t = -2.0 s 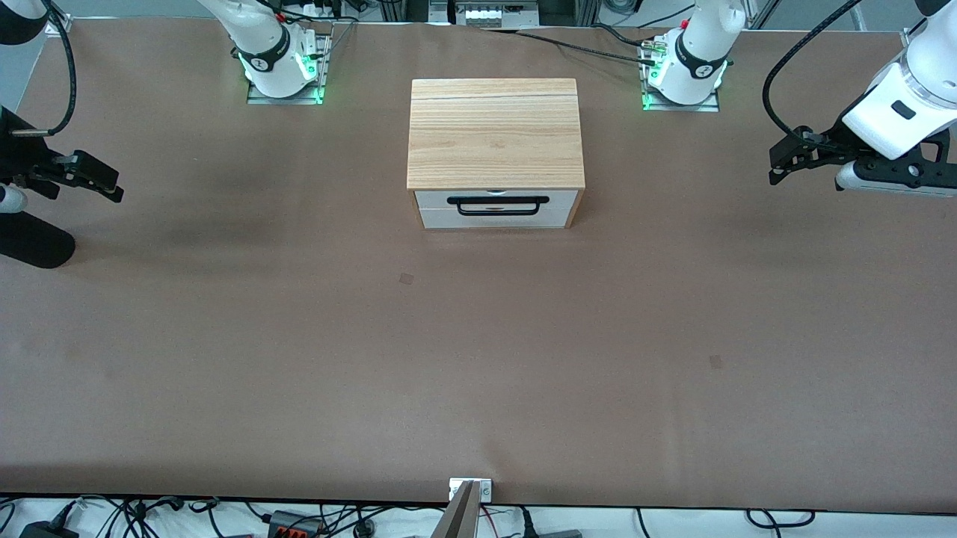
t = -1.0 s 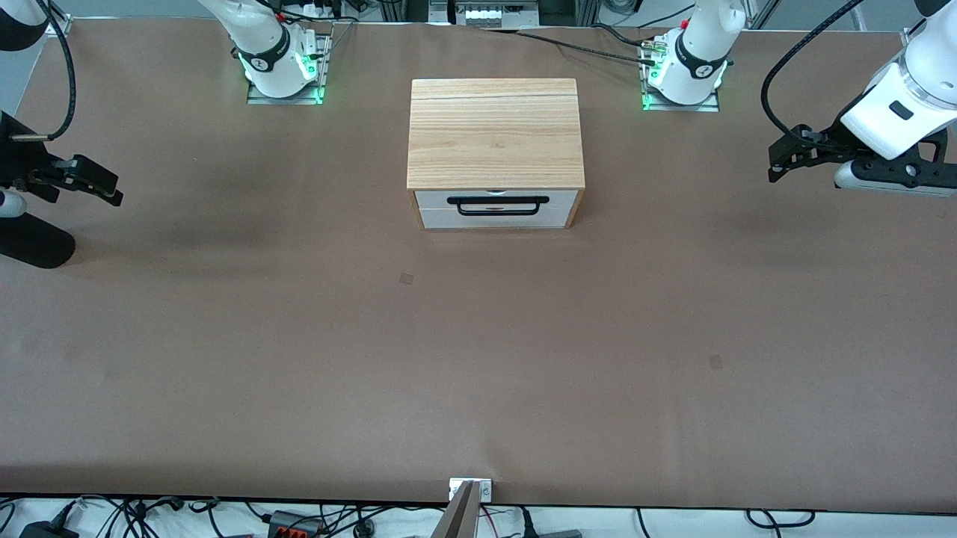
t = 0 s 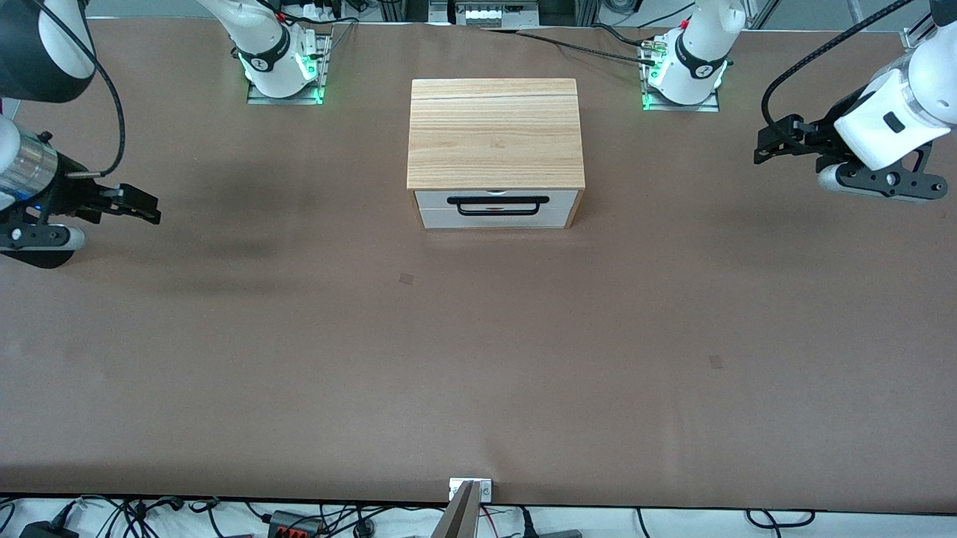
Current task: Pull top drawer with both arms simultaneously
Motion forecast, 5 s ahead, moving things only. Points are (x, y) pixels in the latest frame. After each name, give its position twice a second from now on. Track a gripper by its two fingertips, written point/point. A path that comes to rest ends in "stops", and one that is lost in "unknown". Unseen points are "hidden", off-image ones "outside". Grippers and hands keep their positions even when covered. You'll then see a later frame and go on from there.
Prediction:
robot's left gripper: (757, 158)/(814, 166) (721, 138)/(770, 152) (670, 186)/(710, 197) (623, 214)/(652, 226) (563, 225)/(579, 243) (535, 224)/(542, 244) (528, 206)/(534, 228) (526, 208)/(529, 225) (525, 212)/(525, 218) stops
robot's right gripper: (101, 219)/(156, 219) (118, 228)/(170, 228) (198, 235)/(239, 231) (317, 246)/(351, 239) (393, 250)/(414, 242) (439, 247)/(445, 234) (465, 219)/(468, 203) (463, 217)/(461, 200) (469, 213)/(468, 196) (473, 210)/(472, 201) (476, 211)/(476, 207)

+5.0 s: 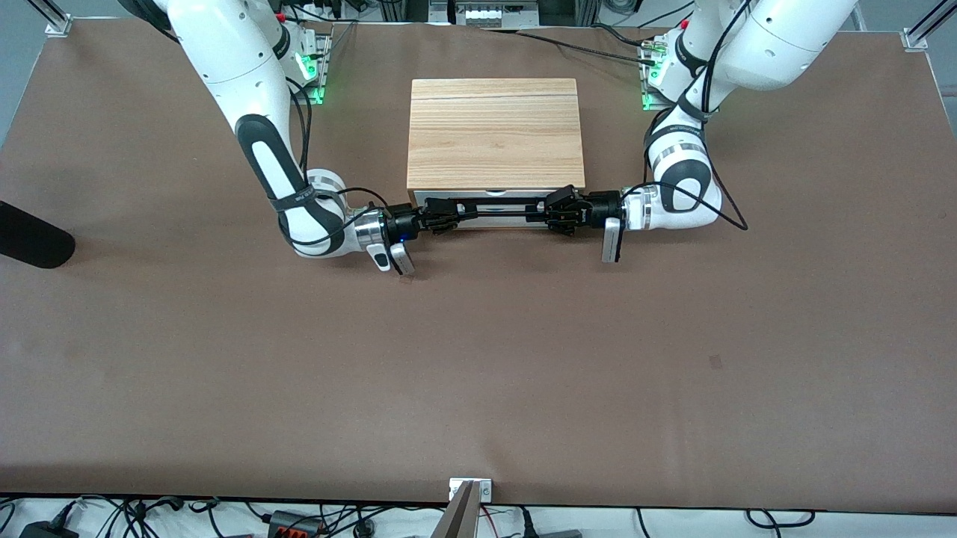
wooden drawer with white front and black handle: (495, 152) (495, 152) (495, 158) (495, 173) (497, 189) (497, 196) (498, 202) stops
robot's left gripper: (525, 212)/(525, 218) (525, 212)/(525, 218) (525, 216)/(525, 222) (527, 237)/(528, 242) (528, 254)/(529, 259) (532, 266)/(532, 271) (543, 276)/(544, 291) (547, 268)/(549, 292) (557, 268)/(560, 290) (605, 262)/(616, 281) (702, 261)/(736, 279)
robot's right gripper: (477, 211)/(476, 207) (477, 211)/(477, 207) (477, 215)/(477, 211) (479, 235)/(478, 232) (480, 253)/(479, 249) (483, 265)/(483, 262) (484, 266)/(484, 262) (484, 273)/(483, 261) (463, 288)/(467, 276) (406, 305)/(424, 296) (339, 305)/(367, 295)

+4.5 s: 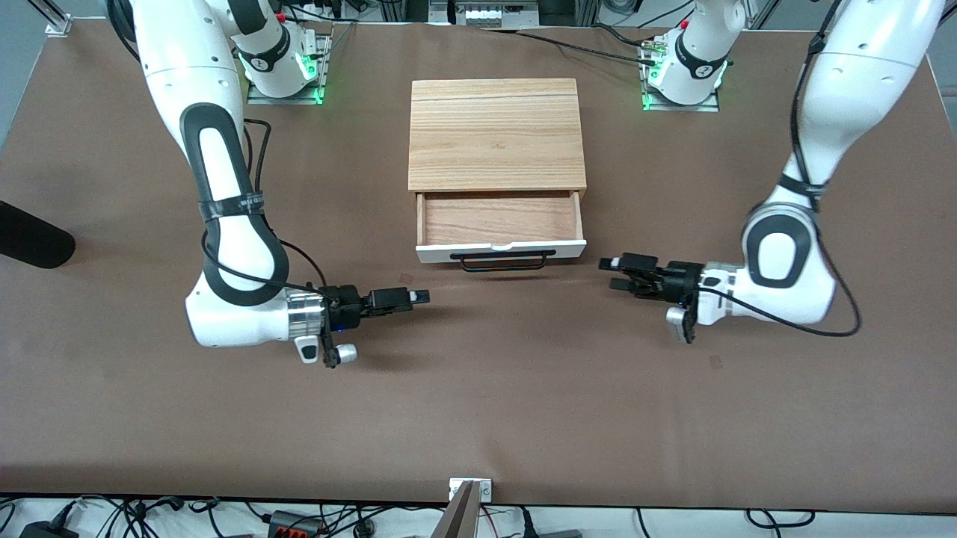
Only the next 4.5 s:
robot's left gripper: (598, 264)/(608, 282) (696, 259)/(729, 278) (737, 259)/(786, 268) (776, 239)/(835, 241) (804, 216)/(866, 213) (785, 193)/(843, 190) (789, 179)/(848, 177) (782, 179)/(843, 178) stops
robot's right gripper: (412, 304)/(428, 295) (346, 305)/(374, 294) (290, 307)/(320, 302) (209, 290)/(254, 291) (79, 257)/(139, 261) (22, 233)/(82, 242) (49, 215)/(106, 223) (65, 196)/(121, 202) (62, 192)/(118, 197) (63, 192)/(121, 194)

